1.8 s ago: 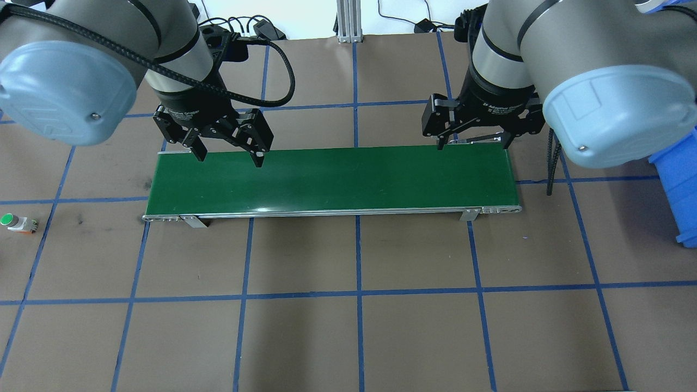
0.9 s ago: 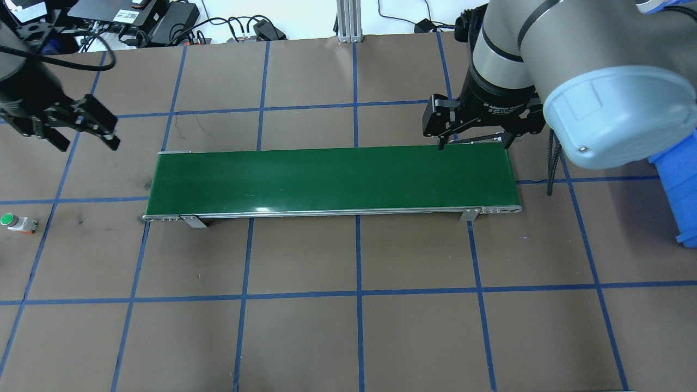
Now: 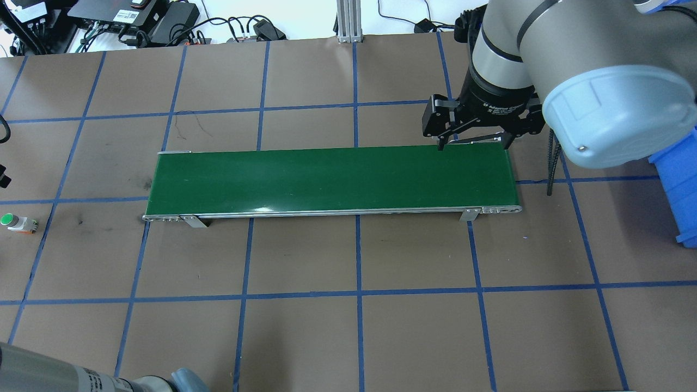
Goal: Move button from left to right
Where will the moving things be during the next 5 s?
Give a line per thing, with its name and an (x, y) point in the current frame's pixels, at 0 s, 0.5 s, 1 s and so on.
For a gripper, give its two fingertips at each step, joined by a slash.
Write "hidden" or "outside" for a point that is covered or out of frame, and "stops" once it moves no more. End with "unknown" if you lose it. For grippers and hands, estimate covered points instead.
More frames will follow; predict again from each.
green-capped push button: (19, 223) (19, 223) (19, 223) (19, 223) (19, 223) (16, 222) hidden (42, 149) (94, 145) (129, 149) (149, 158)
left gripper: outside outside (0, 225)/(17, 216) (7, 230)/(29, 222) (13, 232)/(35, 226) (16, 231)/(35, 226) (6, 221)/(21, 215) (32, 174)/(49, 171) (95, 148)/(113, 147) (128, 152)/(146, 150) (147, 160)/(165, 159)

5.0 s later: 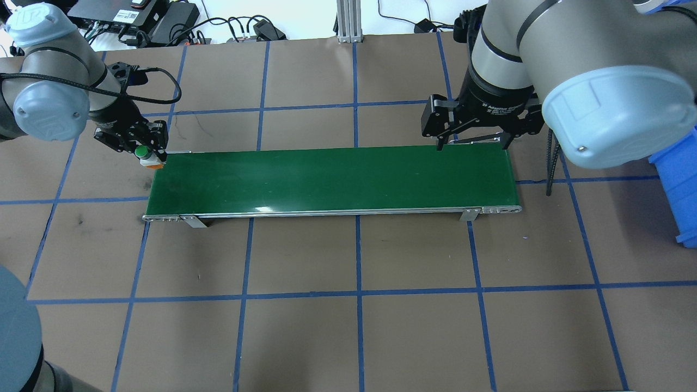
green-capped push button: (149, 158) (161, 170) (179, 171) (203, 171) (227, 170) (248, 169) (268, 168) (288, 168) (305, 167) (326, 166) (352, 166)
left gripper: (147, 160)/(164, 159) (153, 171)/(174, 170) (154, 164)/(191, 160) (168, 149)/(219, 148) (189, 140)/(244, 143) (186, 143)/(242, 146) stops
right gripper: (439, 149)/(504, 148) (439, 149)/(504, 148) (439, 149)/(504, 148) (437, 147)/(502, 146) (434, 140)/(497, 139) (425, 123)/(484, 124) (419, 134)/(473, 134) (418, 138)/(466, 141) (415, 143)/(460, 150) (402, 140)/(445, 150) (391, 135)/(433, 145)

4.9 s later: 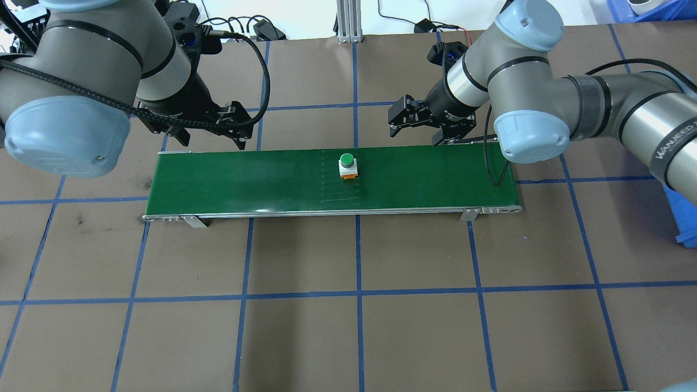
green-capped push button: (347, 166) (370, 165) (400, 164) (423, 164) (447, 155) (473, 142) (596, 117) hidden hidden hidden hidden
left gripper: (185, 145)/(242, 148) (184, 144)/(241, 148) (184, 144)/(241, 148) (185, 146)/(241, 149) (186, 146)/(242, 149) (186, 145)/(242, 148) (177, 149)/(235, 152) (178, 139)/(235, 141) (195, 139)/(251, 137) stops
right gripper: (392, 135)/(435, 145) (387, 137)/(429, 148) (387, 143)/(430, 154) (402, 154)/(445, 160) (428, 154)/(464, 156) (458, 145)/(485, 143) (579, 126)/(606, 117) outside outside outside outside

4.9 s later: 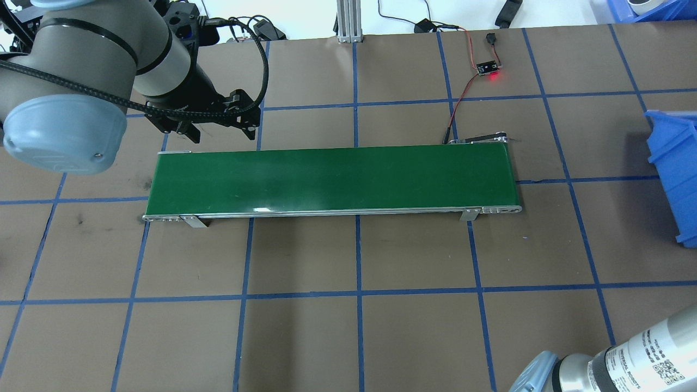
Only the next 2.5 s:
left gripper: (196, 142)/(253, 139) (196, 139)/(252, 136) (185, 137)/(241, 134) (174, 137)/(232, 134) (168, 137)/(226, 134) (167, 136)/(224, 133)
right gripper: outside outside outside (562, 123)/(615, 97) (511, 131)/(569, 112) (465, 137)/(528, 126)

